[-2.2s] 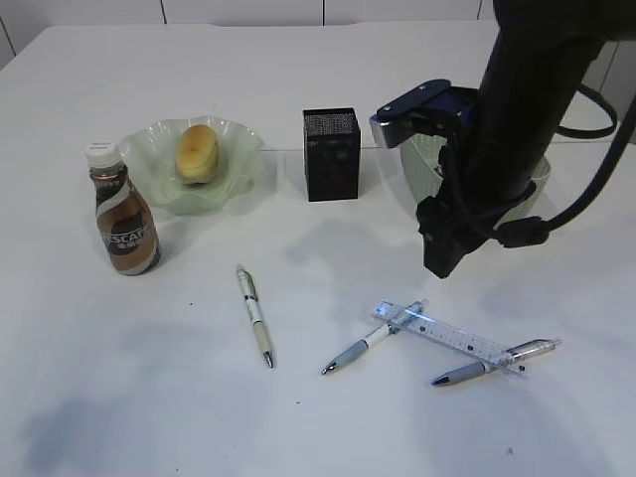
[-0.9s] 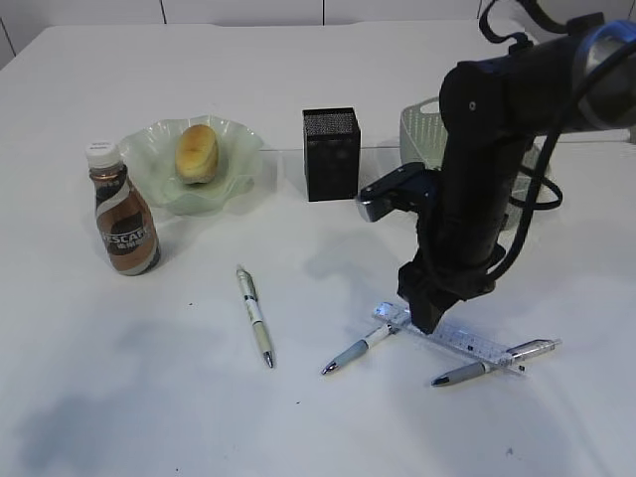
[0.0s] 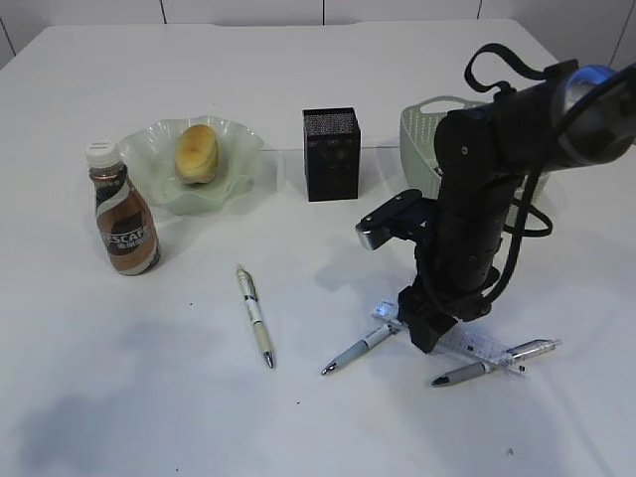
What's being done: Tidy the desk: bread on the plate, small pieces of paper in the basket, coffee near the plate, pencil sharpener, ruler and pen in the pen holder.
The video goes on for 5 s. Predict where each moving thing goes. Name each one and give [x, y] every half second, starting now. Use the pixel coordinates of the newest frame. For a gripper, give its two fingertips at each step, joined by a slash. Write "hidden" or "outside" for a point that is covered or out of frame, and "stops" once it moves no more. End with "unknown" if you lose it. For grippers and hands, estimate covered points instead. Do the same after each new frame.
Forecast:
clear plastic ruler: [450, 338] [450, 338] [450, 338] [450, 338] [450, 338] [449, 338] [430, 303] [407, 264] [386, 231] [365, 189] [346, 116]
robot's right gripper: [423, 347]/[452, 316] [422, 350]/[451, 319] [424, 352]/[453, 321] [424, 355]/[453, 324] [424, 356]/[453, 325] [433, 350]/[448, 334] [427, 325]/[443, 310] [395, 278]/[412, 265] [364, 243]/[383, 234] [350, 200]/[370, 191] [331, 115]/[352, 107]

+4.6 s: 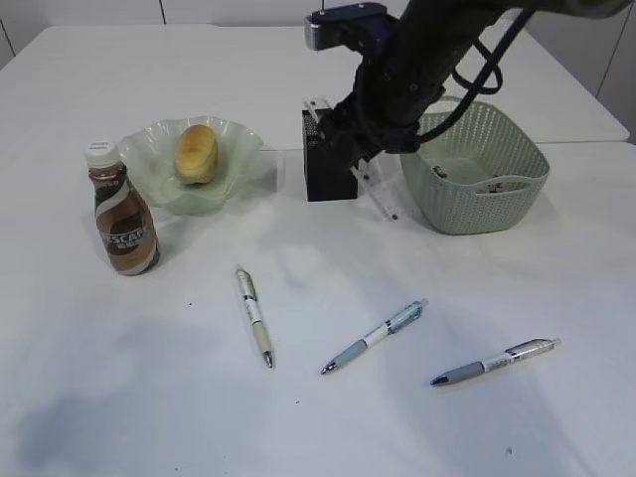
clear plastic ruler: [360, 160] [341, 99] [339, 54] [335, 45] [331, 56] [324, 63] [323, 79] [323, 93] [323, 104] [323, 107] [320, 128]
robot's right gripper: [343, 170]/[363, 161] [328, 104]/[349, 95] [327, 55]/[349, 47] [328, 30]/[351, 23] [331, 46]/[353, 40] [318, 55]/[340, 48] [317, 76]/[338, 69] [316, 85]/[337, 77] [316, 97]/[337, 90] [316, 97]/[337, 89] [317, 97]/[344, 89]

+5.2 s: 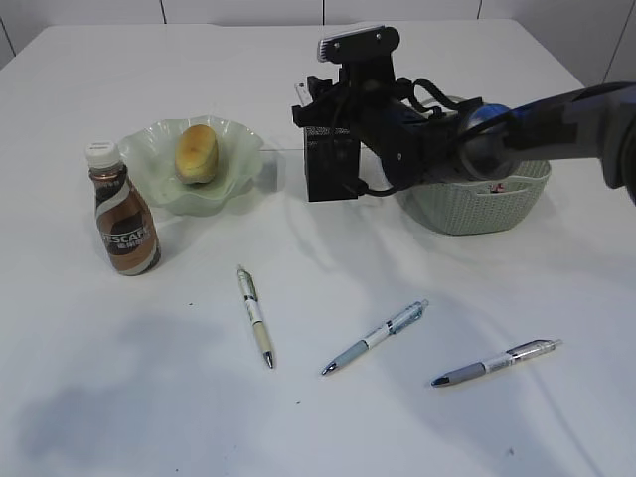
robot's right gripper: [317, 87]/[344, 79] [316, 33]/[347, 26] outside outside [431, 24]/[476, 29] [462, 70]/[511, 78] [475, 155]/[525, 161] [528, 263]/[572, 269] [533, 319]/[575, 326] [530, 303]/[571, 313] [506, 305]/[551, 331]

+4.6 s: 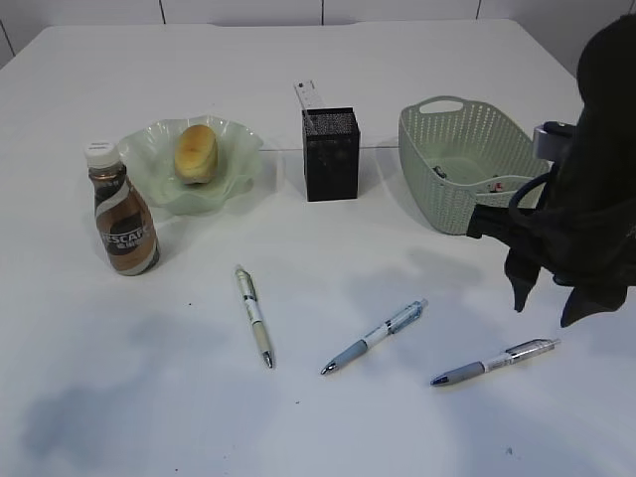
pen with grey grip: [496, 363] [496, 363] [496, 363] [496, 363] [496, 363] [493, 360] [488, 356] [480, 348] [471, 340] [464, 306] [445, 241]
robot's right gripper: [523, 305]/[567, 320] [508, 305]/[550, 334] [492, 342]/[530, 371] [483, 357]/[520, 385] [472, 352]/[506, 381] [468, 348]/[498, 379] [470, 361]/[483, 376] [469, 362]/[479, 370] [466, 364]/[476, 370] [460, 322]/[472, 324] [441, 262]/[452, 262]

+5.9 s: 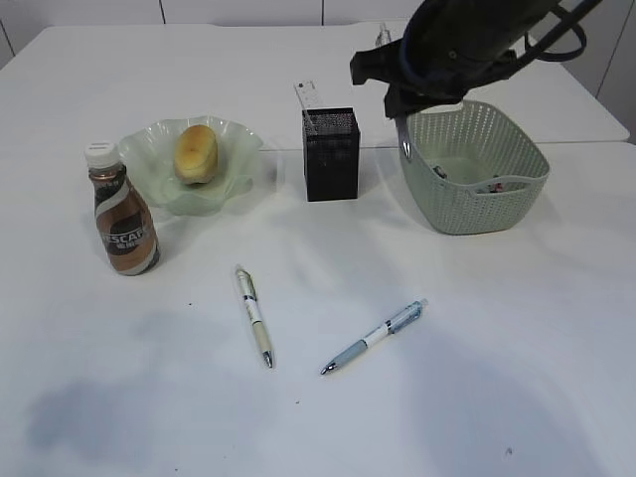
pen with grey grip: [396, 93] [374, 78] [351, 63] [329, 48] [317, 59] [326, 82] [326, 94] [324, 140] stops
robot's right gripper: [394, 106]/[403, 105] [364, 38]/[374, 37] [333, 35]/[342, 33] [329, 57]/[337, 54] [318, 68]/[325, 65] [330, 92]/[337, 89] [330, 95]/[337, 92] [329, 102]/[341, 97] [338, 103]/[354, 99] [374, 84]/[393, 80] [405, 112]/[428, 111]

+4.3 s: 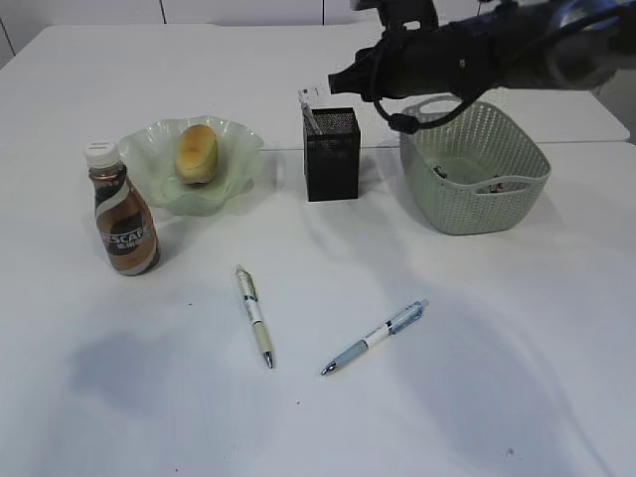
robot's right gripper: [357, 79]/[375, 74] [394, 102]/[415, 101] [436, 128]/[461, 128] [463, 79]/[492, 83] [511, 157]/[545, 166] [477, 197]/[529, 214] [446, 237]/[500, 261] [409, 276]/[456, 297] [383, 283]/[421, 307] [383, 308]/[419, 332] [371, 321]/[406, 345]

